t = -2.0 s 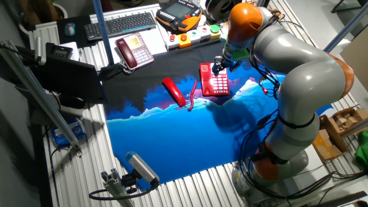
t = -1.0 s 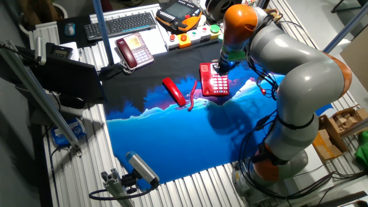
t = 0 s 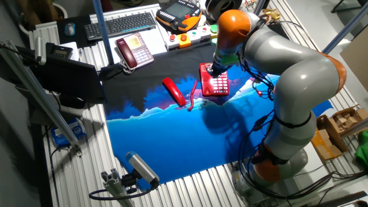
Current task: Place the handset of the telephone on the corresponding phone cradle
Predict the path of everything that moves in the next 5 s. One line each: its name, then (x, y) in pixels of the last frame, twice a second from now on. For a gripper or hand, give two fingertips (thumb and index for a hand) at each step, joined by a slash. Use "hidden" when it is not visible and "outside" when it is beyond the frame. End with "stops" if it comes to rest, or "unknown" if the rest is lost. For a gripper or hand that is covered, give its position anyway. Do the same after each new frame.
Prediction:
gripper: (214, 76)/(214, 76) (208, 80)/(208, 80) (202, 82)/(202, 82) (200, 85)/(200, 85) (200, 85)/(200, 85) (200, 85)/(200, 85) (200, 85)/(200, 85) (200, 85)/(200, 85) (195, 85)/(195, 85) (189, 85)/(192, 85) (185, 86)/(193, 84)

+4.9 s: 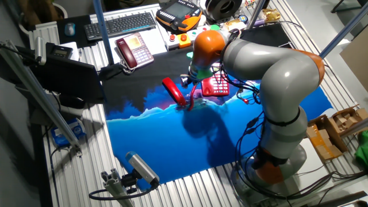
gripper: (185, 86)/(193, 84) (182, 88)/(191, 85) (179, 90)/(187, 88) (176, 90)/(185, 87) (173, 91)/(183, 87) (170, 93)/(181, 89) stops

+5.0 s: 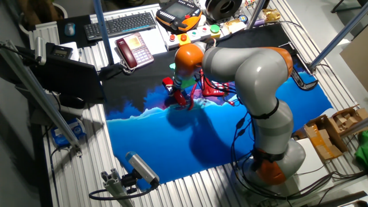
red telephone handset: (174, 91) (176, 90) (179, 86) (185, 83) (191, 80) (196, 79) (200, 79) (203, 79) stops
gripper: (171, 93)/(179, 90) (172, 91)/(180, 88) (175, 87)/(183, 85) (180, 82)/(189, 81) (186, 79)/(195, 79) (193, 78)/(201, 77) (197, 78)/(205, 78) (198, 78)/(206, 79) stops

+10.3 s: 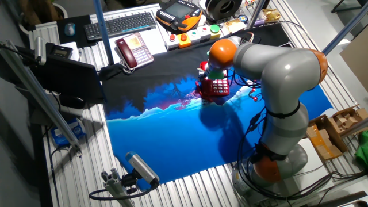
gripper: (202, 78)/(210, 78) (202, 78)/(210, 78) (202, 78)/(210, 78) (202, 78)/(210, 79) (202, 78)/(210, 79) (201, 78)/(211, 79) (202, 78)/(212, 78) (203, 77)/(212, 77) (206, 77)/(212, 77) stops

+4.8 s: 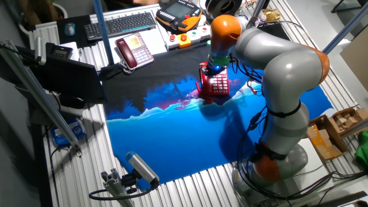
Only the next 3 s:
human hand: outside (137, 4)/(140, 6) (135, 4)/(138, 7) (135, 5)/(137, 7) (135, 5)/(137, 7) (132, 4)/(134, 7) (129, 2)/(128, 6)
gripper: (209, 77)/(209, 77) (209, 77)/(209, 77) (209, 77)/(209, 77) (209, 77)/(209, 77) (211, 75)/(211, 75) (216, 71)/(216, 71) (218, 70)/(218, 70)

